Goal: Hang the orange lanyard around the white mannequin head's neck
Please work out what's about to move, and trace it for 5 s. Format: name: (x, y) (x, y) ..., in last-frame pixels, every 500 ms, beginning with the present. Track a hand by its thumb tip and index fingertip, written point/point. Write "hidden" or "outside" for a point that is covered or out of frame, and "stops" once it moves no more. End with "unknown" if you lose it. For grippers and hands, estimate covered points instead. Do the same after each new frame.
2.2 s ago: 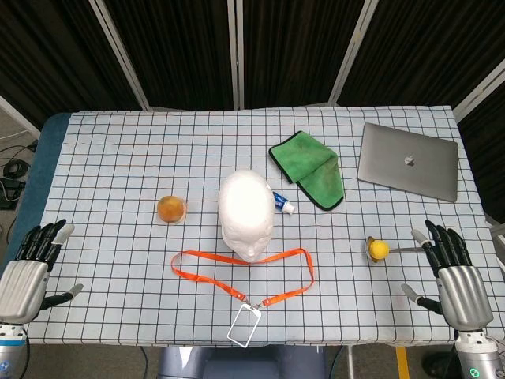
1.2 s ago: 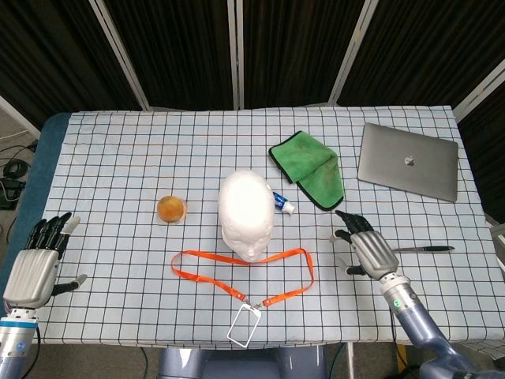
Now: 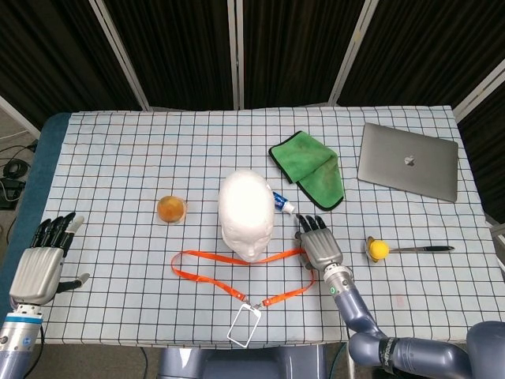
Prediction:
orange lanyard with badge holder: (245, 284) (245, 285) (245, 286) (246, 287) (246, 287) (247, 288) (247, 289) (248, 291) (251, 295) (252, 300) (253, 281)
left hand: (88, 275)/(82, 218) (89, 275)/(83, 217) (90, 275)/(84, 217) (122, 268)/(123, 224) (183, 254)/(188, 238) (194, 255)/(199, 246) (195, 256)/(199, 252) (197, 260)/(199, 257) (200, 266)/(202, 263) (204, 274)/(208, 270) (199, 246)/(202, 243)
right hand: (302, 255)/(299, 249) (303, 257)/(300, 251) (304, 258)/(301, 253) (308, 262)/(305, 258) (310, 267)/(308, 263) (308, 268)/(305, 264) (306, 268)/(303, 264) (306, 272)/(303, 269) (307, 278)/(305, 275) (313, 284)/(309, 280) (310, 257)/(307, 253)

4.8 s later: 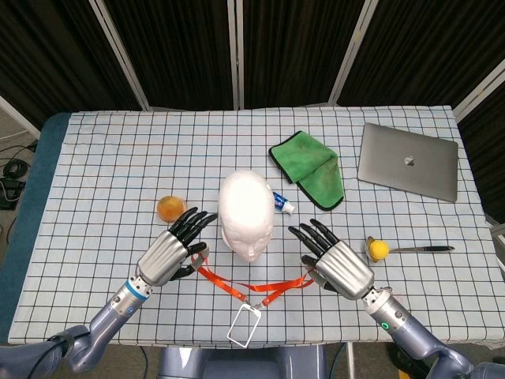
orange lanyard with badge holder: (251, 294) (256, 261) (256, 228) (257, 213) (254, 201) (255, 215) stops
left hand: (201, 259)/(205, 255) (195, 227)/(198, 224) (183, 212)/(185, 208) (189, 190)/(190, 186) (178, 182)/(180, 178) (187, 195)/(170, 140) (168, 195)/(153, 137) (122, 232)/(112, 173) (95, 264)/(86, 205) stops
right hand: (310, 273)/(307, 268) (309, 233)/(308, 229) (318, 209)/(317, 205) (311, 178)/(311, 173) (301, 152)/(302, 147) (298, 162)/(316, 103) (336, 153)/(341, 108) (379, 206)/(370, 167) (380, 264)/(358, 230) (328, 266)/(305, 241) (303, 269)/(283, 249)

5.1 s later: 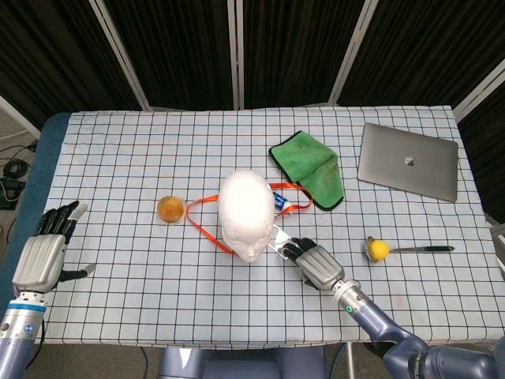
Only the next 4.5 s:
orange lanyard with badge holder: (255, 218) (255, 219) (257, 226) (260, 237) (260, 238) (260, 238) (260, 241) (260, 246) stops
right hand: (299, 269)/(279, 250) (301, 271)/(284, 258) (305, 288)/(289, 278) (308, 311)/(295, 306) (313, 312)/(290, 295) (308, 305)/(286, 287) (310, 318)/(289, 305) (313, 329)/(288, 316) (333, 315)/(305, 289) (399, 302)/(396, 246)

